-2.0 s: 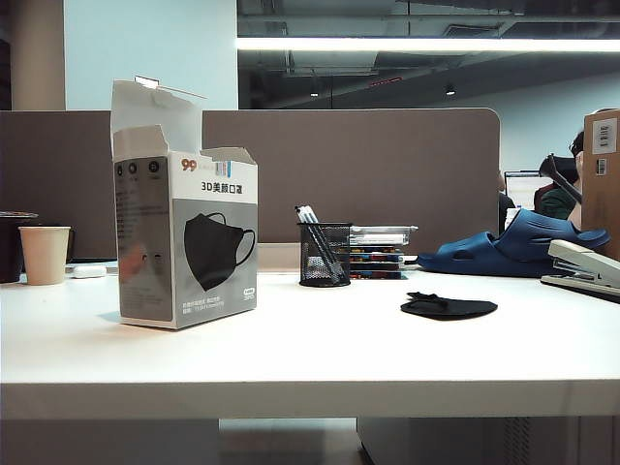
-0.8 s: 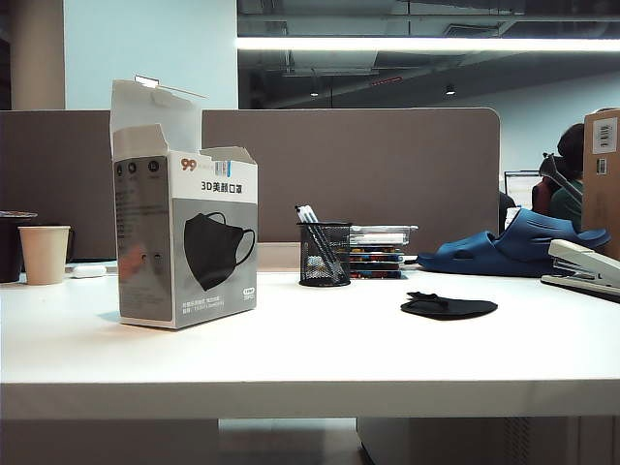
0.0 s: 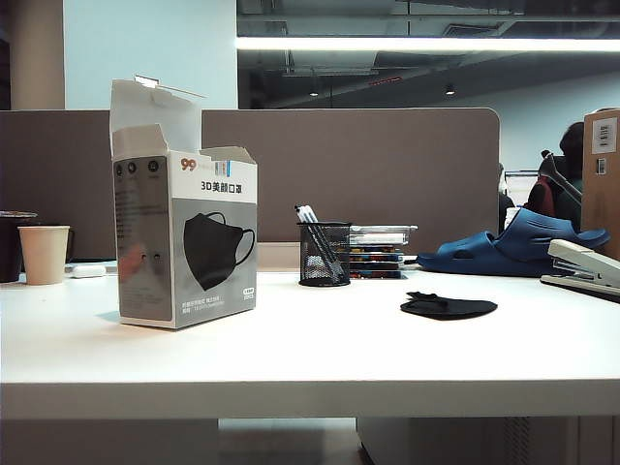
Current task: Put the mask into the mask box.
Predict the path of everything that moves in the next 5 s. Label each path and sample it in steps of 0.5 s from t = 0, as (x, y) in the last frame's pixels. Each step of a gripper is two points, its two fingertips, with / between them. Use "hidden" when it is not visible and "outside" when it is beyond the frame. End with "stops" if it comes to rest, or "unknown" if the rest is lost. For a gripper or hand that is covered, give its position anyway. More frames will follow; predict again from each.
black face mask: (449, 306) (449, 306) (449, 306) (449, 306) (446, 304) (438, 298) (392, 216) (338, 121) (261, 83) (236, 86) (203, 121)
robot's left gripper: outside (26, 56)/(29, 54) (44, 49)/(46, 47) (47, 46)/(49, 44) (48, 41)/(50, 39) (42, 20)/(54, 14) (31, 24)/(69, 18) (71, 77)/(106, 74) (103, 112)/(135, 110) (140, 115)/(148, 113) (153, 109)/(160, 106)
robot's right gripper: outside (486, 106)/(557, 125) (431, 226)/(494, 236) (414, 279)/(475, 280) (417, 311)/(477, 306) (439, 310)/(441, 310) (375, 231)/(376, 232) (331, 125)/(332, 127) (255, 79)/(256, 80) (229, 87)/(231, 88) (204, 117)/(205, 119)

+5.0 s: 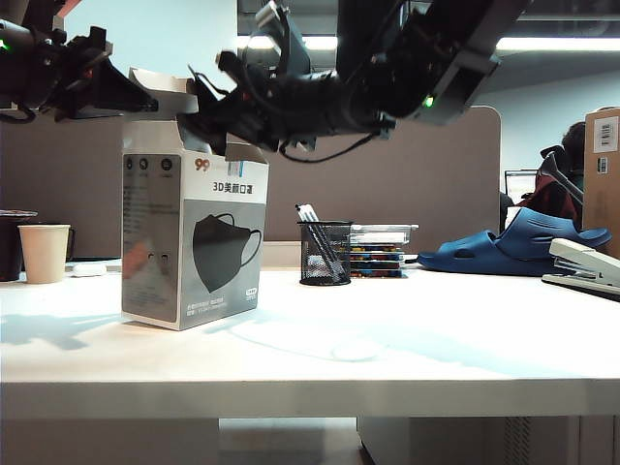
black face mask: (203, 121) (199, 125) (185, 123) (182, 119) (181, 111) (182, 107) (183, 108) (185, 112) (189, 119) hidden hidden
robot's left gripper: (153, 109)/(159, 106) (147, 112)/(154, 109) (140, 109)/(148, 107) (136, 109)/(144, 106) (134, 108)/(142, 105) (134, 106)/(142, 104) (139, 105)/(147, 102) (157, 98)/(163, 95) (149, 102)/(157, 98) (143, 104)/(152, 100) (118, 111)/(161, 99)
robot's right gripper: (204, 116)/(205, 117) (194, 128)/(197, 130) (179, 124)/(193, 136) (182, 119)/(200, 131) (185, 122)/(215, 145) (193, 114)/(222, 138) (191, 113)/(217, 135) (182, 129)/(201, 142) (193, 125)/(212, 139) (226, 121)/(244, 133) (297, 31)/(314, 44)

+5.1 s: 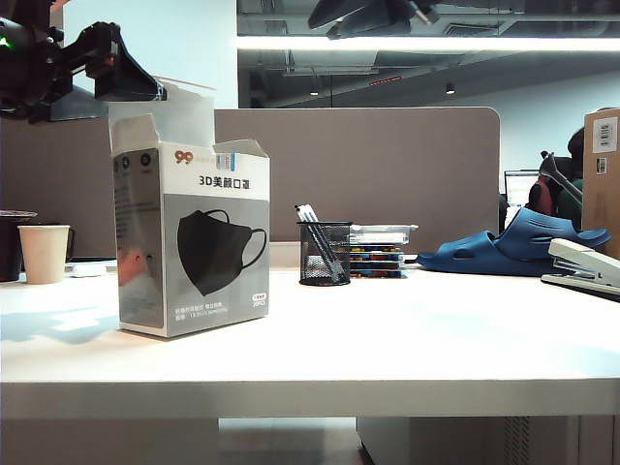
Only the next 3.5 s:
robot's left gripper: (120, 111)/(166, 96) (124, 45)/(167, 24) outside outside outside outside outside outside
robot's right gripper: (309, 26)/(326, 38) (391, 7)/(396, 11) outside outside outside outside outside outside

